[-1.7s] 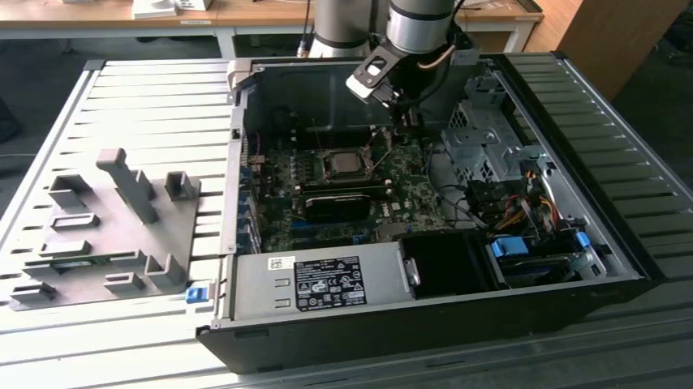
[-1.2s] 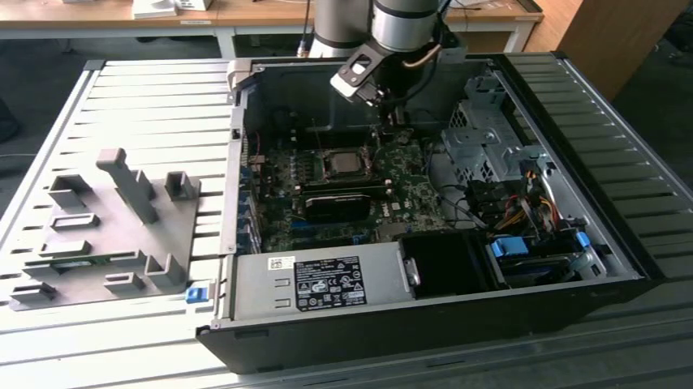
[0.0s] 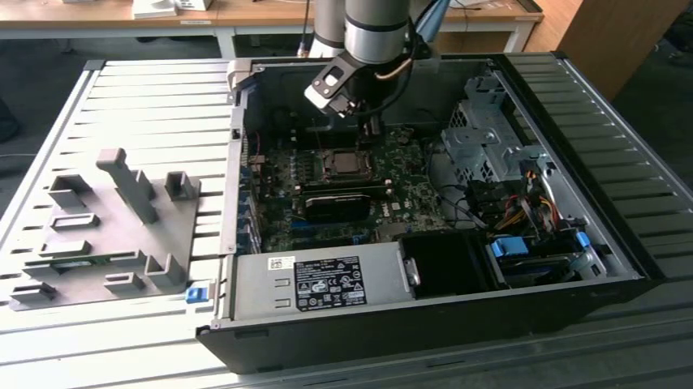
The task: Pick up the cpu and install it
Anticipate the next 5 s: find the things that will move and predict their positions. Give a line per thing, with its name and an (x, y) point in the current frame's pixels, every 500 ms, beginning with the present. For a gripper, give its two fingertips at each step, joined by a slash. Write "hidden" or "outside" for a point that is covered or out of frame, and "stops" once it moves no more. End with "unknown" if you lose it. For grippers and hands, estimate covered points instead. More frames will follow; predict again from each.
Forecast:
metal CPU socket lever: (363, 157) (359, 161) (356, 164) (354, 166) (353, 168) (353, 171) stops
gripper: (367, 152)/(367, 152) (355, 156)/(355, 156) (352, 157)/(352, 157) (347, 159)/(347, 159) (338, 161)/(338, 161) stops

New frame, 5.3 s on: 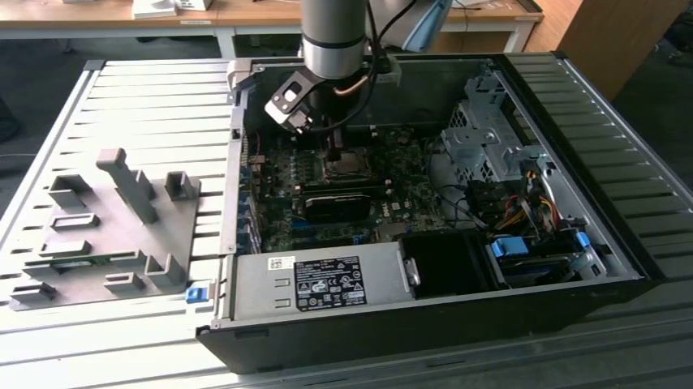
gripper: (336, 164)/(336, 164) (339, 164)/(339, 164) (343, 164)/(343, 164) (344, 164)/(344, 163) (345, 164)/(345, 163) (346, 164)/(346, 163) (346, 162)/(346, 162) (346, 160)/(346, 159) stops

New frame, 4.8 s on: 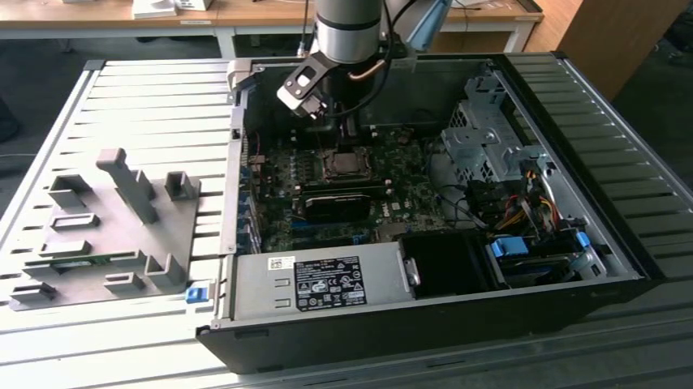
gripper: (346, 155)/(346, 155) (346, 153)/(346, 153) (346, 150)/(346, 150) (346, 145)/(346, 145) (347, 140)/(347, 140) stops

